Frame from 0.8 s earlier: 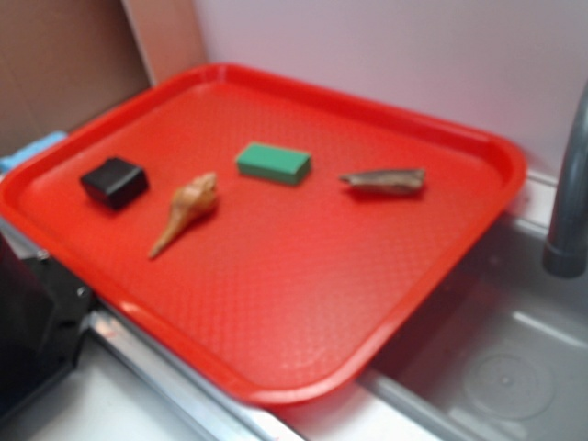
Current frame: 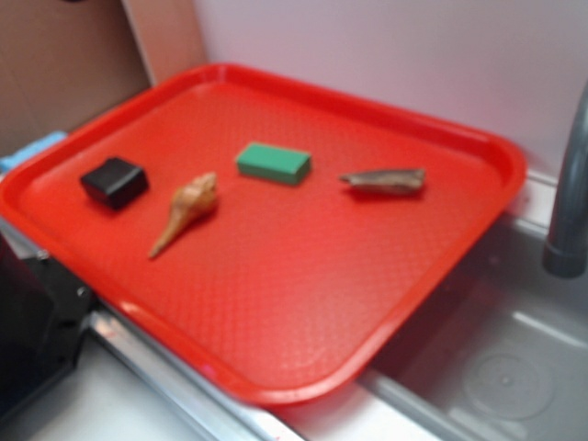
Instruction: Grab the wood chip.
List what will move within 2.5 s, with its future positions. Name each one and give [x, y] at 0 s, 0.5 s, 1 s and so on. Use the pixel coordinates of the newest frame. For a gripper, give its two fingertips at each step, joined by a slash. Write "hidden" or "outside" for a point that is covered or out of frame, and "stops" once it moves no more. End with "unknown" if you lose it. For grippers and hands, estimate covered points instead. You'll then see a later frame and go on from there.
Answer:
black robot gripper: outside [226, 48]/[198, 13] [311, 105]/[277, 57] [366, 166]/[331, 108] [386, 207]/[353, 146] [399, 218]/[368, 164]

